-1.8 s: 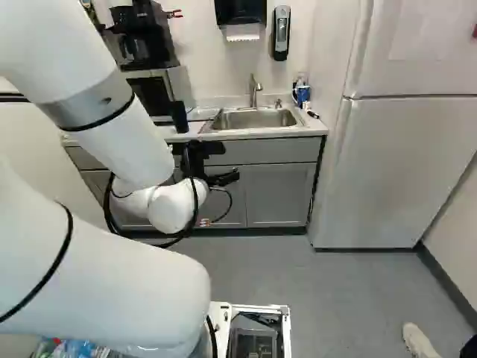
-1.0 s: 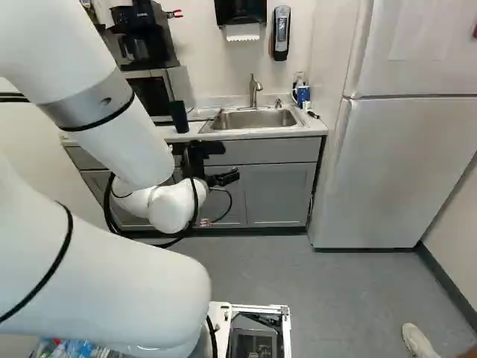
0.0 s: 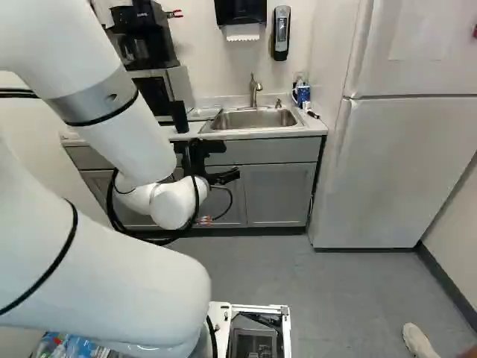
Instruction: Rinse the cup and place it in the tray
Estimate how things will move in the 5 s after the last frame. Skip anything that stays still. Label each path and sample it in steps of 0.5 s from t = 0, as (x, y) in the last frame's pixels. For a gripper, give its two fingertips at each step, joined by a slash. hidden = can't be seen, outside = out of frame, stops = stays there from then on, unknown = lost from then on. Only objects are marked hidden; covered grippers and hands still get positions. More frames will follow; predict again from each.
black two-finger gripper: (192, 169)/(236, 168) (192, 160)/(236, 158) (191, 150)/(236, 149) (191, 140)/(236, 139) (190, 129)/(236, 128) (190, 118)/(236, 116) (190, 108)/(236, 106) (190, 98)/(236, 96) (189, 89)/(236, 88) (188, 83)/(235, 82) (186, 78)/(233, 77)

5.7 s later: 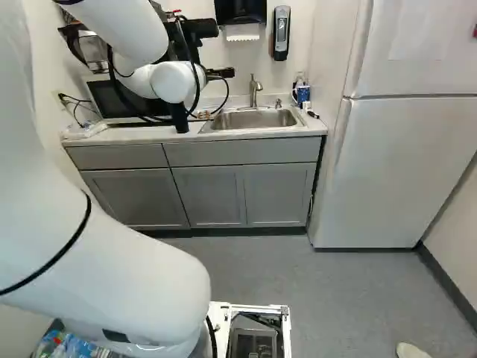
dark blue tumbler: (180, 117) (180, 117) (180, 117) (180, 117) (175, 118) (166, 120) (155, 122) (150, 124) (149, 126) (146, 128) (137, 131)
metal faucet handle: (253, 79) (253, 79) (253, 79) (253, 79) (251, 79) (245, 78) (239, 79) (241, 78) (245, 80) stops
black two-finger gripper: (185, 72)/(232, 70) (184, 64)/(231, 62) (183, 60)/(231, 58) stops

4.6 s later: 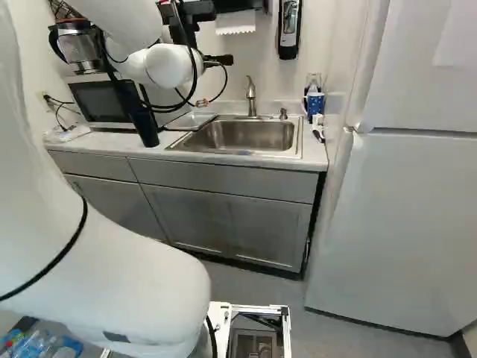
dark blue tumbler: (145, 128) (135, 132) (125, 135) (118, 138) (118, 138) (118, 138) (118, 138) (118, 138) hidden hidden hidden
metal faucet handle: (250, 81) (247, 82) (244, 84) stops
black two-finger gripper: (183, 59)/(231, 57) (183, 59)/(231, 57) (183, 59)/(231, 57) (184, 59)/(231, 58) (186, 60)/(233, 58) (190, 67)/(234, 66) (195, 74)/(236, 74) (199, 79)/(238, 79) (203, 81)/(240, 80) (207, 81)/(242, 80) (209, 78)/(243, 77)

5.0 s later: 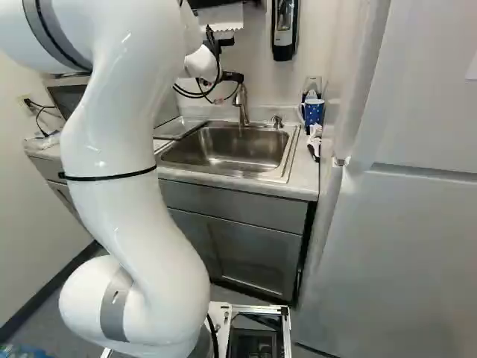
black two-finger gripper: (209, 78)/(243, 77) (209, 75)/(243, 74) (209, 75)/(244, 74) (208, 75)/(246, 74) (210, 77)/(251, 77) (214, 87)/(255, 87) (217, 109)/(254, 108) (216, 129)/(252, 128) (216, 129)/(252, 128) (204, 131)/(241, 129) (192, 133)/(227, 128)

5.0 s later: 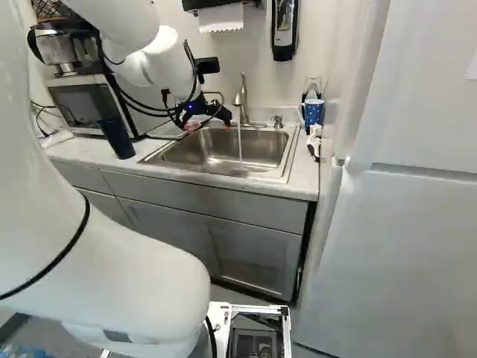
black two-finger gripper: (192, 133)/(227, 128) (179, 135)/(216, 129) (164, 136)/(203, 130) (149, 138)/(190, 131) (137, 140)/(177, 131) (122, 141)/(163, 131) (108, 142)/(150, 132) (102, 142)/(142, 133) (100, 141)/(139, 133) stops

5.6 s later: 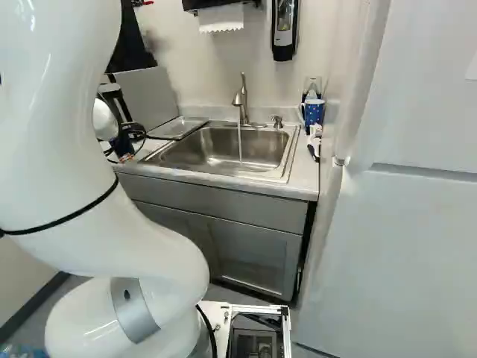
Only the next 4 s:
black two-finger gripper: (99, 137)/(139, 131) (99, 135)/(139, 129) (98, 132)/(137, 126) (97, 130)/(135, 124) (97, 132)/(135, 127) (99, 136)/(135, 131) (102, 137)/(132, 133) stops

